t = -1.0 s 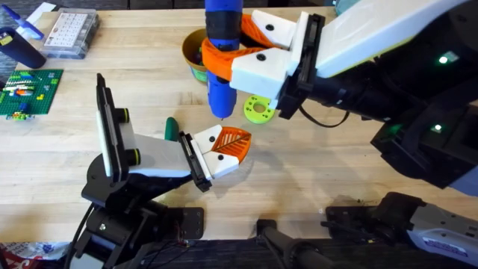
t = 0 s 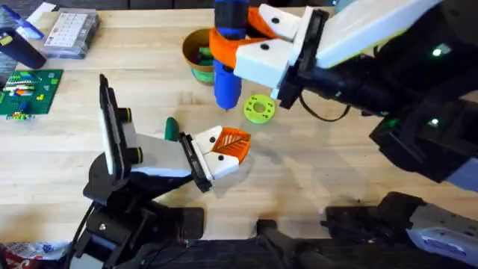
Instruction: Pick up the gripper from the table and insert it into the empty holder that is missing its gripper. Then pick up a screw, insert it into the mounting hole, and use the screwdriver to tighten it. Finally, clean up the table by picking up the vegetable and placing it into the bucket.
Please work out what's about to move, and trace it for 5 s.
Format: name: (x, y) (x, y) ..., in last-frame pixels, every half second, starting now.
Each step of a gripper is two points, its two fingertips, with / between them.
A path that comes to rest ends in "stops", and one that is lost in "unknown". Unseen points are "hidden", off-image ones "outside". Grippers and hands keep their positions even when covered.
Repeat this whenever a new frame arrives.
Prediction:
blue electric screwdriver: (230, 37) (204, 31) (205, 36) (205, 41) (198, 49) (196, 52) (195, 54) (194, 55) stops
right gripper: (211, 35)/(225, 18) (178, 16)/(198, 0) (179, 28)/(199, 4) (181, 38)/(200, 14) (174, 51)/(192, 28) (173, 56)/(190, 33) (173, 59)/(189, 36) (173, 62)/(189, 39) stops

